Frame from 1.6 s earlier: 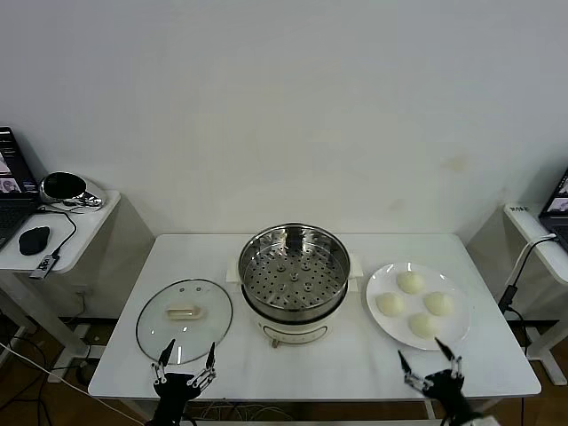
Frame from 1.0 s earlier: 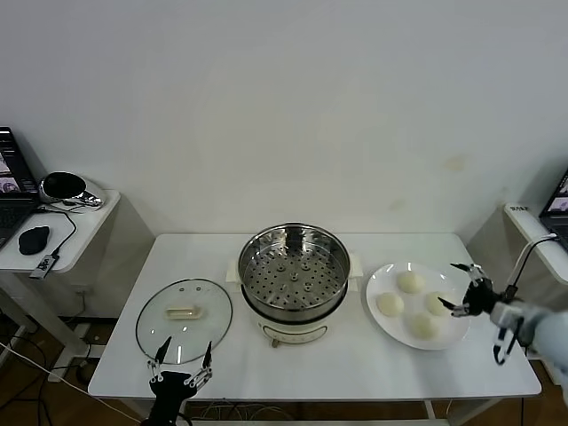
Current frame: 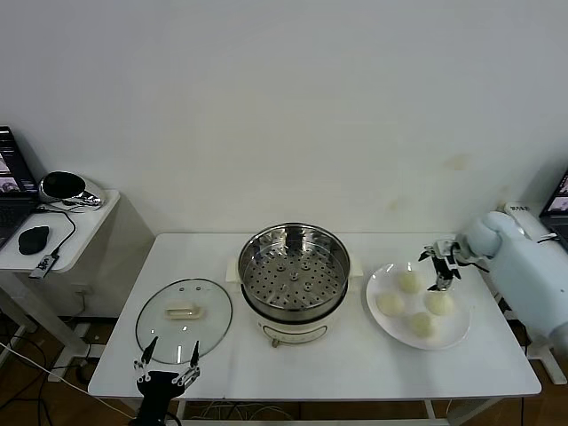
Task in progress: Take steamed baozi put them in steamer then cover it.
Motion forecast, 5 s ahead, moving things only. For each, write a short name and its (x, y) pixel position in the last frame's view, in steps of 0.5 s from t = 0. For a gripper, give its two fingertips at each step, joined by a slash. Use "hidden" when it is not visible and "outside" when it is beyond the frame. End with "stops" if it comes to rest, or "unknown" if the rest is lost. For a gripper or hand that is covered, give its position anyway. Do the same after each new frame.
white baozi: (410, 282) (410, 282) (409, 281) (410, 267) (405, 247) (364, 220) (322, 236) (288, 249) stops
robot's left gripper: (159, 335)/(199, 339) (159, 333)/(199, 338) (158, 334)/(199, 338) (157, 333)/(197, 337) (159, 330)/(199, 335) (152, 326)/(193, 330) (146, 324)/(187, 327) (144, 323)/(185, 325) (144, 322)/(185, 324) (144, 323)/(186, 326) (146, 319)/(188, 323)
robot's right gripper: (415, 263)/(423, 290) (408, 267)/(416, 292) (406, 272)/(412, 291) (410, 268)/(414, 282) (391, 223)/(396, 238) (324, 203)/(332, 219) (284, 236)/(298, 246) (282, 247)/(297, 253) (277, 245)/(304, 252) (292, 225)/(321, 242) (370, 222)/(387, 253)

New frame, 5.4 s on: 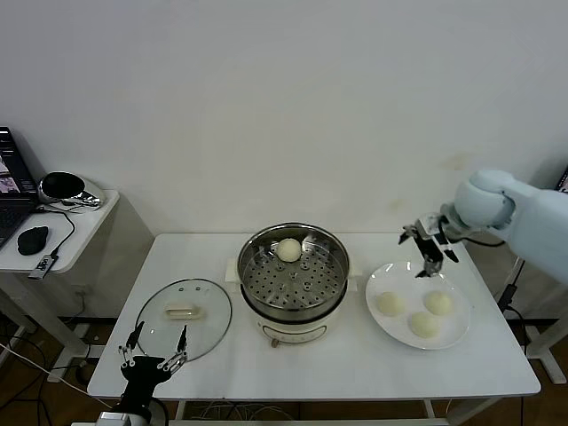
white baozi: (390, 304) (390, 304) (390, 304) (389, 304) (387, 298) (394, 271) (352, 225) (288, 246) (269, 262) (265, 268) (265, 269)
robot's left gripper: (145, 319)/(187, 323) (138, 322)/(181, 326) (135, 322)/(177, 326) (135, 323)/(178, 326) (135, 323)/(178, 326) (139, 321)/(181, 324) (136, 317)/(179, 320) (134, 315)/(177, 318) (135, 315)/(177, 317) (135, 315)/(177, 317) (139, 311)/(181, 315)
robot's right gripper: (408, 254)/(421, 286) (403, 277)/(414, 307) (388, 284)/(397, 313) (386, 289)/(394, 314) (387, 289)/(393, 308) (392, 251)/(397, 270) (338, 216)/(341, 238) (285, 242)/(286, 263) (270, 258)/(270, 279) (269, 252)/(268, 281) (325, 236)/(330, 268)

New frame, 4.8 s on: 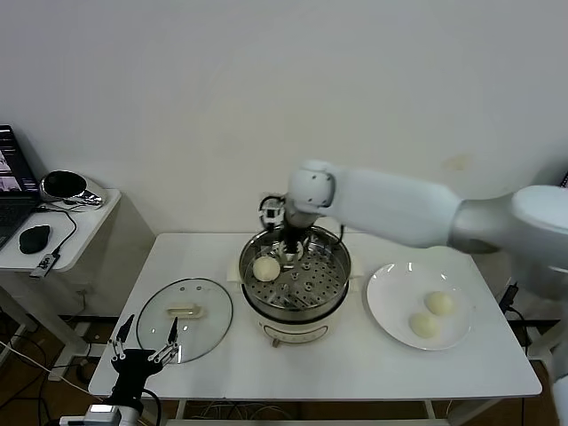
white baozi: (424, 325) (424, 325) (424, 325) (425, 324) (425, 323) (419, 303) (408, 270) (369, 235) (318, 255) (289, 282) (286, 292)
robot's right gripper: (291, 238)/(292, 269) (384, 249)/(394, 281) (430, 290)/(445, 322) (429, 303)/(443, 334) (417, 308)/(429, 337) (419, 313)/(426, 333) (417, 278)/(423, 295) (356, 220)/(363, 239) (290, 252)/(304, 267) (281, 284)/(300, 293) (271, 284)/(302, 294)

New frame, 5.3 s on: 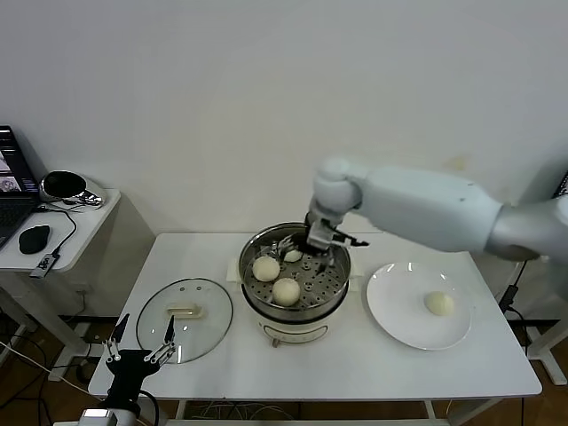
white baozi: (438, 303) (438, 303) (438, 303) (438, 303) (438, 303) (437, 291) (436, 279) (391, 270) (346, 262) (318, 259) (316, 264)
robot's right gripper: (288, 258)/(321, 272) (383, 231)/(400, 262) (443, 265)/(452, 297) (449, 282)/(456, 312) (438, 288)/(443, 316) (438, 292)/(442, 310) (433, 265)/(436, 285) (381, 230)/(384, 251) (330, 243)/(332, 264) (321, 252)/(321, 272) (318, 253)/(318, 275)

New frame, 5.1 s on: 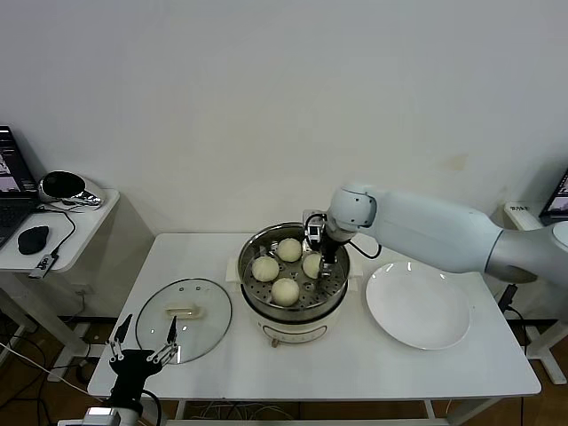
glass lid with cream handle: (184, 320) (184, 320) (184, 320) (184, 320) (184, 320) (184, 320) (184, 320) (183, 320) (179, 317) (165, 305) (168, 274)
robot's left gripper: (133, 312)/(177, 314) (135, 311)/(178, 314) (136, 313)/(178, 314) (120, 307)/(163, 314) (146, 298)/(167, 319) (166, 291)/(175, 312) (177, 285)/(183, 306) (180, 281)/(184, 299) (181, 289)/(182, 293) (164, 275)/(165, 277) (152, 233)/(153, 236)
robot's right gripper: (318, 250)/(318, 276) (320, 240)/(317, 272) (324, 219)/(305, 249) (412, 245)/(378, 258) (511, 298)/(468, 296) (534, 319)/(488, 313) (540, 326)/(493, 319) (536, 330)/(491, 323) (531, 330)/(485, 324) (522, 326)/(477, 321) (510, 323)/(466, 320)

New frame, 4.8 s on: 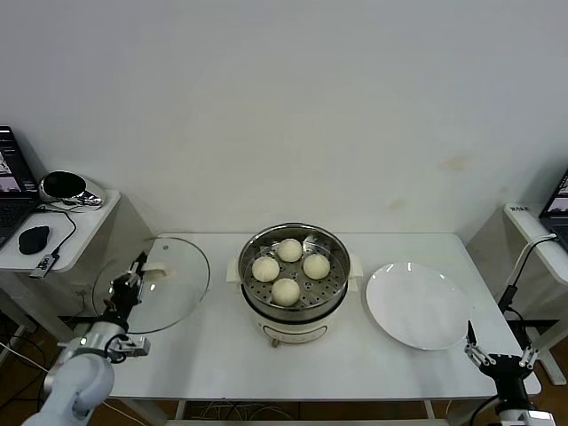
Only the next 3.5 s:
glass lid with cream handle: (151, 285) (188, 262) (249, 260) (279, 263) (292, 265) stops
robot's left gripper: (149, 252)/(150, 254) (182, 225)/(183, 227) (243, 222)/(244, 224) (282, 224)/(282, 227) (292, 228)/(292, 230) (294, 232)/(294, 234) (294, 228)/(296, 243) (265, 241)/(280, 269)
robot's right gripper: (516, 324)/(471, 321) (504, 320)/(460, 318) (488, 320)/(446, 319) (482, 321)/(440, 321) (478, 323)/(437, 324) (476, 323)/(435, 325) (472, 324)/(431, 325) (467, 327)/(427, 329)

